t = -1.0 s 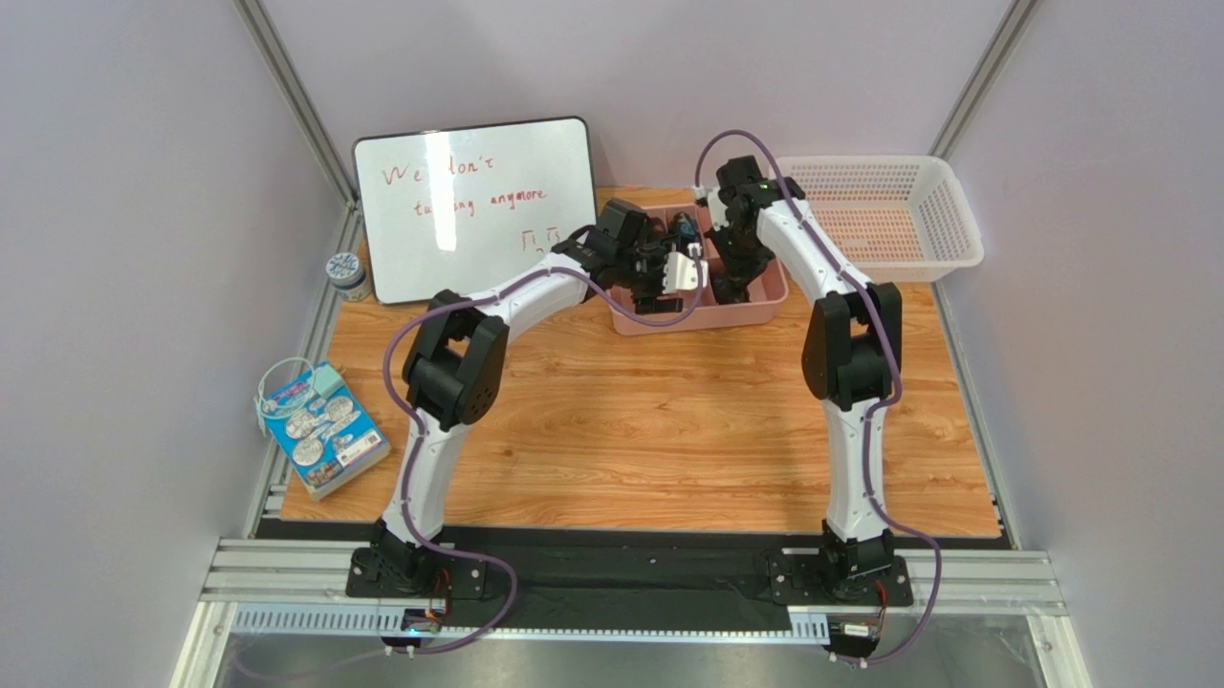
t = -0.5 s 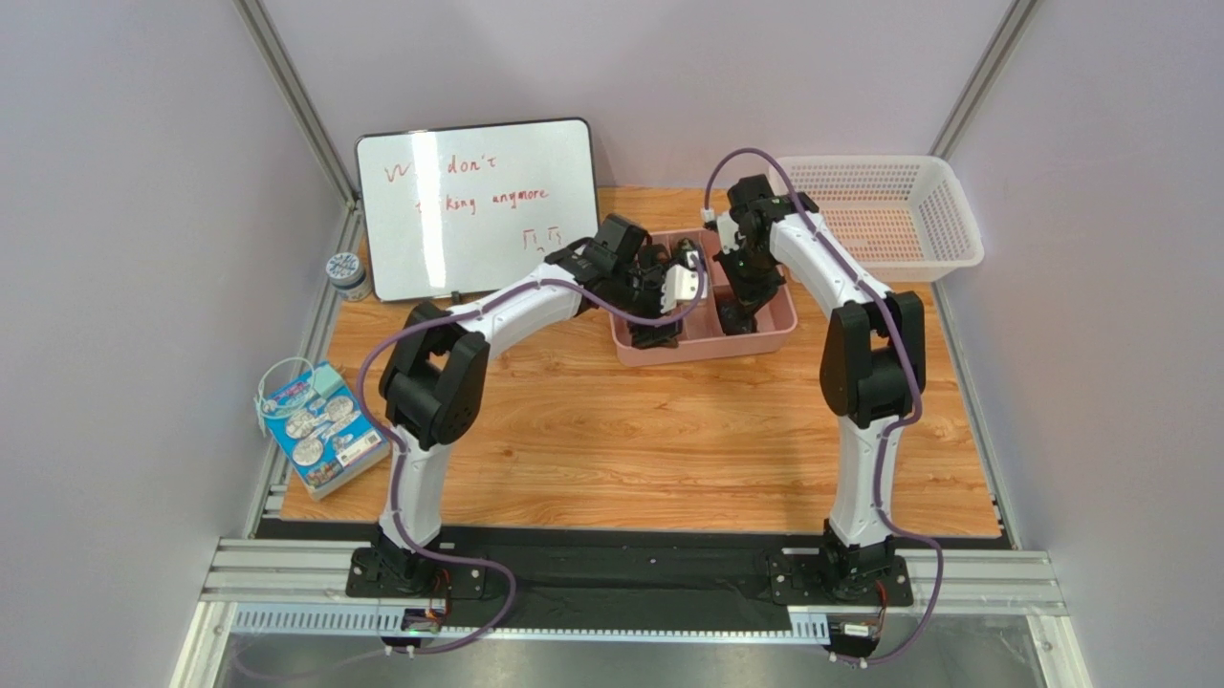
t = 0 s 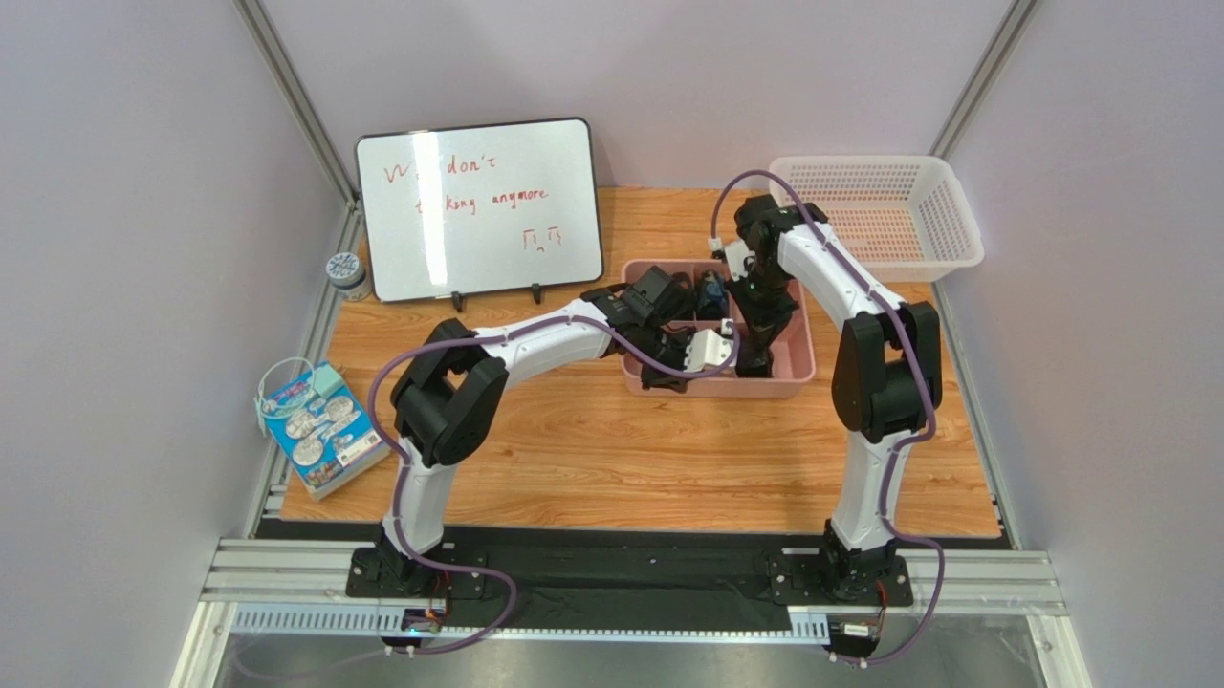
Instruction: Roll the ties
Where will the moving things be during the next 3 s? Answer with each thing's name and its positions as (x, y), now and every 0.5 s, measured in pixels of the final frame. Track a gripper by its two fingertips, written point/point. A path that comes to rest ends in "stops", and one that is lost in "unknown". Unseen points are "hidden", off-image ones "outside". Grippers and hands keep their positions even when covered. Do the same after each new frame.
pink divided tray: (719, 327) (738, 348) (735, 343) (702, 310) (705, 291) (704, 261) (698, 242)
black rolled tie: (753, 354) (765, 378) (767, 371) (737, 329) (740, 310) (740, 279) (730, 257)
blue rolled tie: (712, 294) (736, 313) (727, 310) (692, 276) (697, 257) (698, 230) hidden
robot's left gripper: (687, 390)/(686, 393) (693, 405)/(693, 405) (697, 407)/(697, 407) (668, 368)/(668, 368) (674, 348)/(674, 348) (678, 306)/(678, 309) (661, 231)/(672, 277)
robot's right gripper: (763, 348)/(763, 347) (773, 366)/(773, 366) (752, 353)/(786, 340) (785, 278)/(839, 271) (811, 277)/(865, 277) (809, 282)/(863, 282) (824, 268)/(878, 270)

